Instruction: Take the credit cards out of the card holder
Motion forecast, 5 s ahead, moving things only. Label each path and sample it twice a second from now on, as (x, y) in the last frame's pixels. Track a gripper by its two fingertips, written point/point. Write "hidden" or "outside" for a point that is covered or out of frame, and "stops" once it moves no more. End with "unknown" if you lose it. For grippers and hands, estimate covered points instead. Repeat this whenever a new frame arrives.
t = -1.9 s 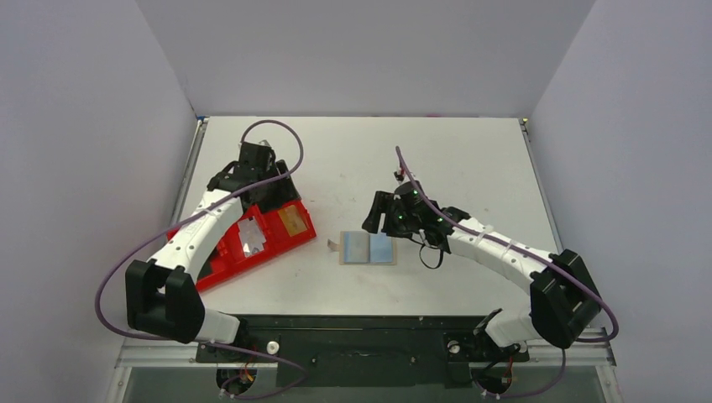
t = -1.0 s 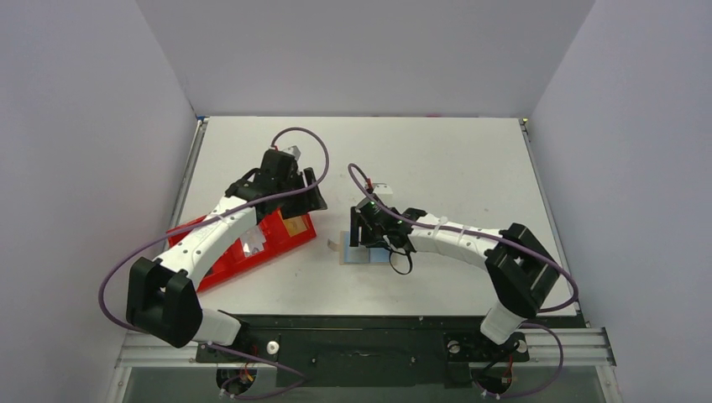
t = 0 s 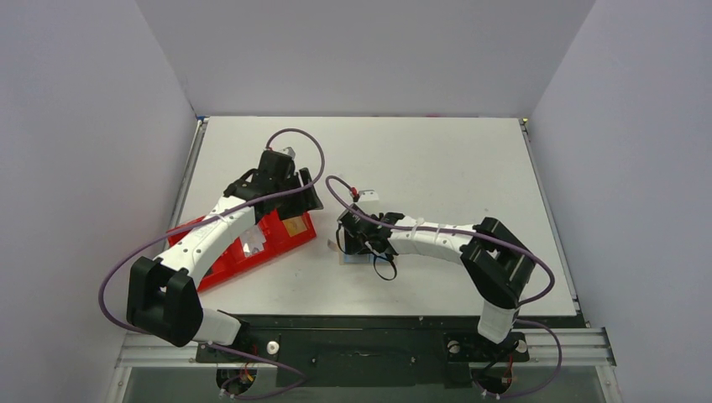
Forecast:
robot's left gripper: (303, 212)/(321, 206) (303, 213)/(321, 206) (304, 215)/(321, 209) (333, 228)/(335, 227) (348, 240)/(349, 240) (353, 238)/(354, 238) (356, 238)/(358, 238) (367, 236)/(368, 236) (372, 241)/(373, 241) stops
robot's right gripper: (352, 247)/(369, 245) (352, 248)/(368, 246) (364, 244)/(366, 244) (361, 243)/(362, 243) (360, 244)/(361, 244) (360, 244)/(366, 246) (370, 238)/(378, 239) (378, 237)/(387, 238) (372, 242)/(381, 242) (366, 245)/(373, 245) (366, 248)/(374, 248)

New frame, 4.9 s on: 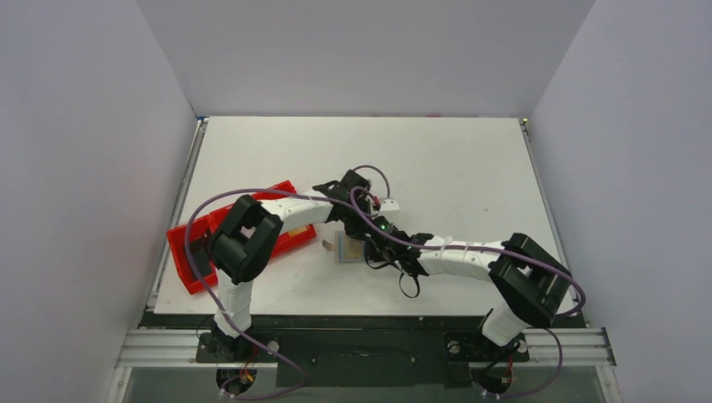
robot's left gripper: (375, 240)/(376, 240) (370, 237)/(371, 237) (356, 225)/(357, 225) (357, 234)/(358, 234) (365, 239)/(366, 239) (374, 240)/(376, 240) (373, 240)/(374, 240) (324, 214)/(327, 214) (308, 219)/(313, 217) stops
robot's right gripper: (366, 248)/(374, 248) (369, 250)/(371, 250) (370, 249)/(372, 249) (369, 248)/(371, 248) (378, 241)/(380, 241) (390, 226)/(394, 227) (389, 231)/(395, 232) (347, 236)/(363, 234) (340, 249)/(360, 244) (342, 252)/(361, 247) (350, 247)/(354, 246)

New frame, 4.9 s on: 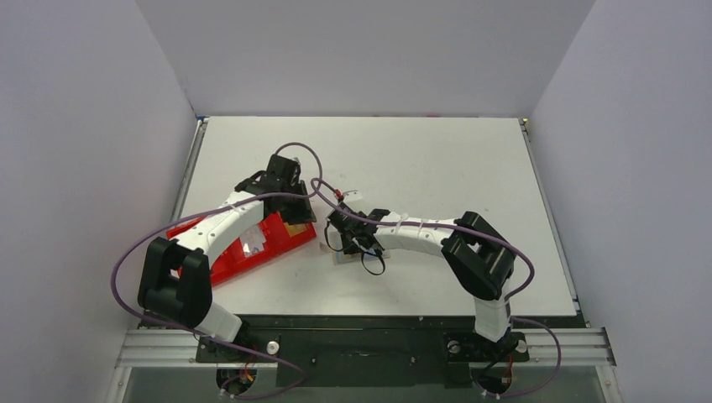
gold card with black stripe: (348, 247) (348, 247) (350, 247) (352, 247) (353, 244) (354, 243) (357, 244) (369, 246) stops
robot's left gripper: (311, 221)/(316, 219) (329, 234)/(332, 233) (334, 239)/(336, 239) (334, 242)/(335, 242) (335, 243)/(337, 243) (341, 244)/(343, 244) (352, 245)/(354, 245) (370, 242)/(371, 242) (366, 240)/(368, 240) (347, 239)/(352, 238) (353, 239)/(358, 237)
robot's right gripper: (349, 247)/(354, 246) (353, 246)/(355, 246) (354, 246)/(355, 246) (358, 246)/(359, 246) (359, 243)/(360, 244) (358, 239)/(359, 240) (360, 238)/(368, 243) (381, 231)/(392, 235) (382, 239)/(391, 240) (377, 245)/(380, 246) (378, 246)/(380, 246)

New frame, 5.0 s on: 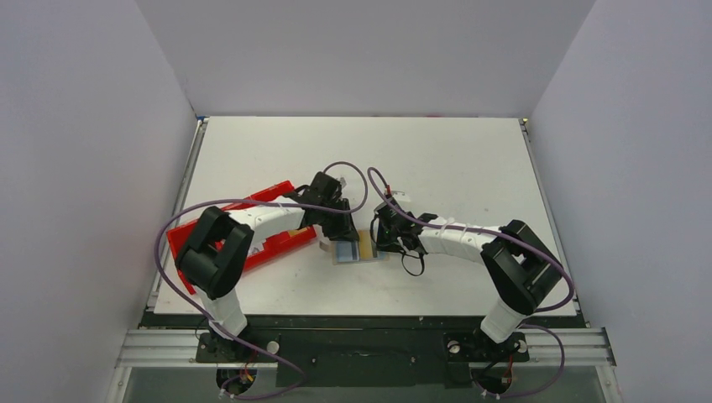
gold card with black stripe: (368, 245) (367, 244) (368, 243) (368, 242) (365, 241) (358, 240) (350, 239) (345, 233) (343, 222) (344, 208) (344, 200)
robot's left gripper: (353, 239)/(359, 237) (354, 242)/(360, 241) (358, 239)/(363, 237) (360, 237)/(362, 236) (359, 236)/(361, 235) (353, 234)/(355, 234) (346, 231)/(348, 230) (341, 226)/(342, 226) (333, 213)/(335, 213) (334, 202)/(334, 201) (336, 195)/(337, 194)
robot's right gripper: (378, 246)/(379, 246) (377, 245)/(379, 245) (377, 245)/(379, 245) (377, 244)/(379, 244) (378, 243)/(379, 244) (378, 243)/(379, 244) (378, 243)/(380, 244) (380, 244)/(382, 244) (368, 224)/(385, 227) (350, 209)/(360, 213) (350, 211)/(352, 212)

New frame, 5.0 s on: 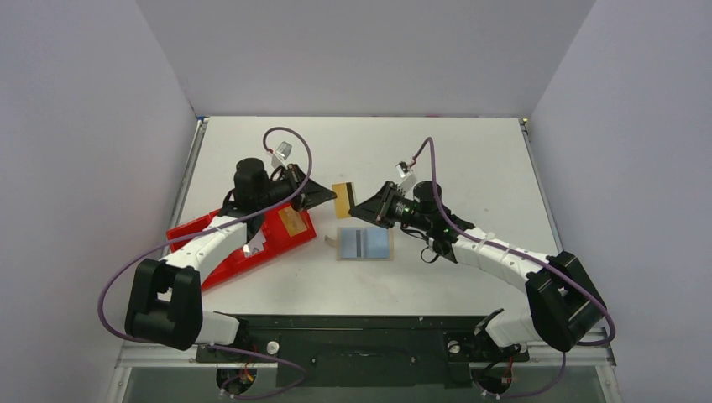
gold card with black stripe: (344, 199) (339, 197) (331, 198) (310, 201) (294, 213) (292, 219) stops
robot's left gripper: (336, 194)/(336, 193) (335, 196)/(337, 192) (337, 196)/(337, 195) (318, 198)/(319, 197) (280, 216)/(282, 215) (280, 220)/(282, 219) (287, 217)/(289, 216) (285, 216)/(289, 213) (277, 216)/(287, 210) (268, 213)/(282, 206) (263, 211)/(278, 204)
robot's right gripper: (350, 211)/(351, 211) (345, 207)/(345, 208) (341, 208)/(342, 210) (361, 208)/(377, 214) (374, 214)/(393, 220) stops

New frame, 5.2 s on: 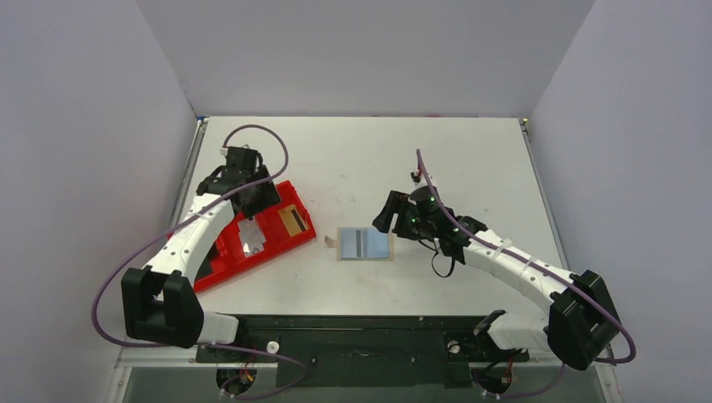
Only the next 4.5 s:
robot's left gripper: (263, 209)/(278, 202) (285, 209)/(301, 204) (285, 212)/(300, 206) (286, 212)/(301, 206) (287, 213)/(302, 207) (292, 215)/(307, 210) (309, 224)/(321, 220) (329, 236)/(337, 235) (337, 245)/(341, 244) (345, 247)/(348, 247)
robot's right gripper: (374, 223)/(394, 227) (349, 238)/(371, 237) (344, 247)/(364, 244) (346, 248)/(364, 245) (349, 248)/(361, 245) (357, 244)/(359, 244) (360, 245)/(362, 246) stops

